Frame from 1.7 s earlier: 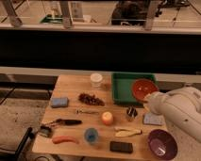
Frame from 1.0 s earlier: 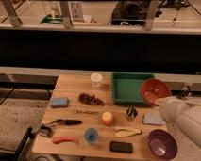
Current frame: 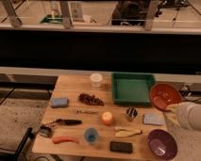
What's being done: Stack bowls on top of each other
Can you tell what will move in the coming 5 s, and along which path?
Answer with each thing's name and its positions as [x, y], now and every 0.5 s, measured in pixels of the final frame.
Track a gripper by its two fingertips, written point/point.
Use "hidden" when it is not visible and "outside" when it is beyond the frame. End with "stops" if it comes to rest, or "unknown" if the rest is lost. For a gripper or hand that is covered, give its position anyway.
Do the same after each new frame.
red bowl: [166, 97] [164, 102] [162, 107] [160, 112] [158, 117] [156, 122] [154, 126] [151, 130] [146, 133] [142, 136] [137, 138]
robot's right gripper: [167, 112]/[166, 110] [168, 112]/[167, 110] [173, 124]/[172, 122] [174, 140]/[174, 137] [171, 143]/[169, 138] [166, 145]/[164, 141] [164, 148]/[161, 141] [160, 151]/[156, 140] [155, 152]/[151, 141] [149, 157]/[145, 145] [147, 159]/[144, 151]

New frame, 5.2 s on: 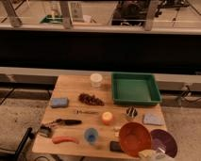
red bowl: [135, 139] [143, 138] [151, 140] [158, 144] [157, 141] [162, 140] [164, 142] [163, 144] [163, 145] [164, 144] [164, 144]
robot's right gripper: [144, 159]/[140, 151] [148, 155]/[147, 153] [157, 156]/[157, 154] outside/[165, 159] [165, 158]/[164, 157] [168, 155]/[168, 153] [171, 157]/[171, 155] outside/[171, 159] outside/[170, 159] [172, 159]/[172, 158] outside/[169, 148]

